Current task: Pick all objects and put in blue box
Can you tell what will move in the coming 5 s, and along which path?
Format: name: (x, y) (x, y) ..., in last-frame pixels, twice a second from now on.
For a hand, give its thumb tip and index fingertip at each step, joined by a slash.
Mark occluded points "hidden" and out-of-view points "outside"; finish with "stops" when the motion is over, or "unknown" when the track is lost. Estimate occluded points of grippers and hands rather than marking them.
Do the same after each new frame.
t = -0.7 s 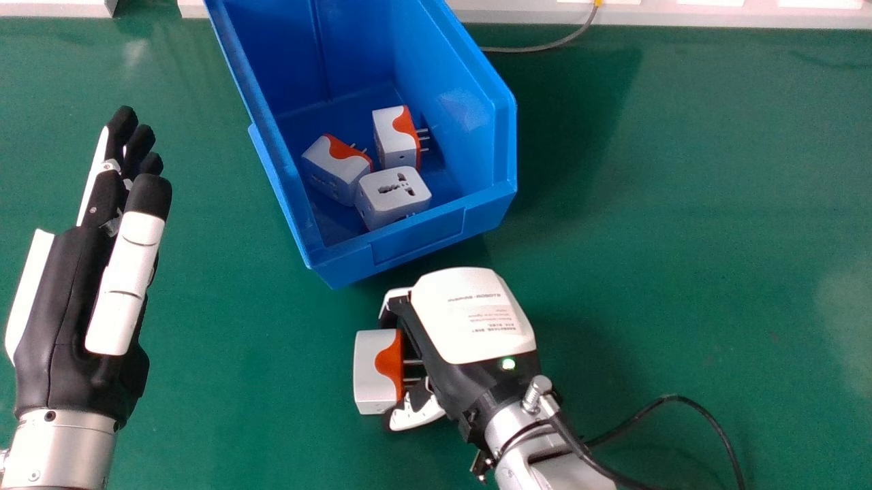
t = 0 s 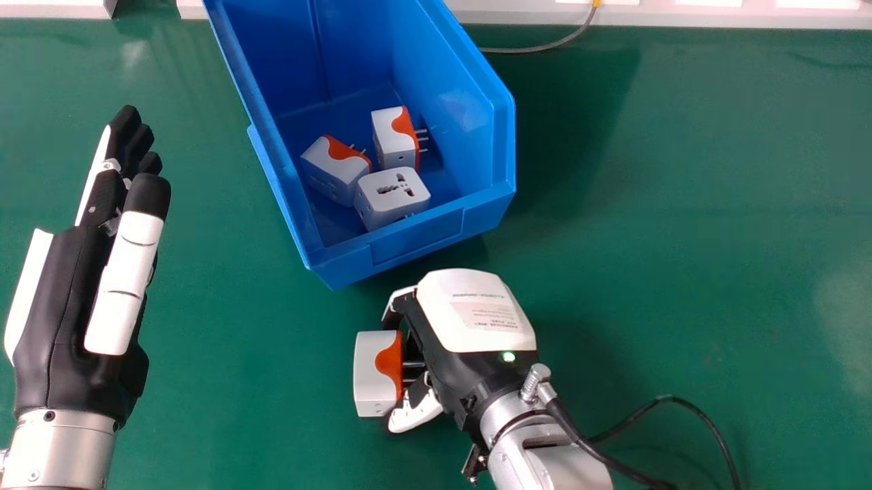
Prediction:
white and orange plug adapter: (380, 373) (391, 382) (402, 392) (413, 402) (425, 348) (413, 253) (380, 163) (364, 128) (354, 105) (357, 117) (338, 106)
right robot hand: (387, 425)/(387, 321) (400, 436)/(396, 330) (412, 448)/(405, 339) (425, 460)/(414, 348) (436, 411)/(425, 290) (424, 321)/(411, 189) (390, 234)/(377, 97) (377, 189)/(370, 71) (370, 155)/(365, 49) (379, 152)/(367, 41) (374, 137)/(367, 40)

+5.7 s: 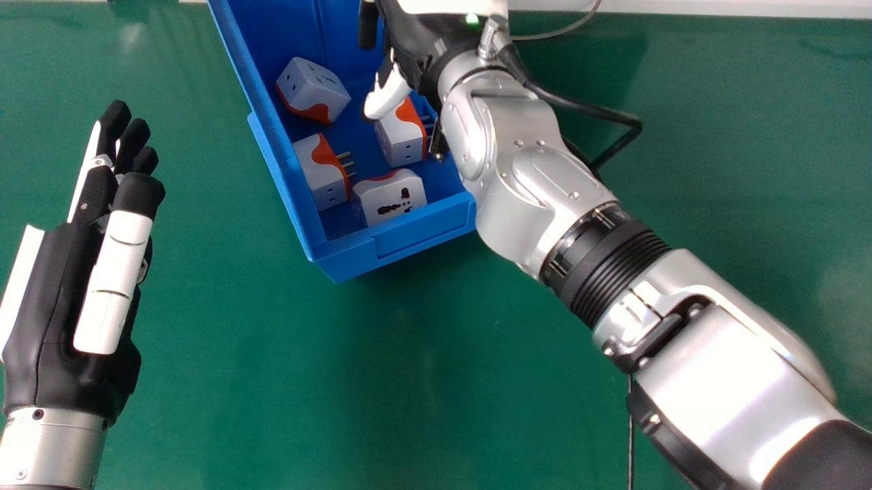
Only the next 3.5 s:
left robot hand: (142, 181)/(117, 108) (145, 184)/(121, 112) (149, 187)/(125, 117) (153, 204)/(132, 134) (154, 241)/(136, 173) (147, 260)/(125, 194) (160, 263)/(137, 191) (173, 271)/(155, 197)
right robot hand: (368, 116)/(367, 39) (378, 177)/(383, 49) (389, 239)/(400, 59) (445, 262)/(476, 75) (560, 240)/(607, 112) (616, 250)/(640, 148) (621, 268)/(669, 163) (629, 264)/(676, 163)

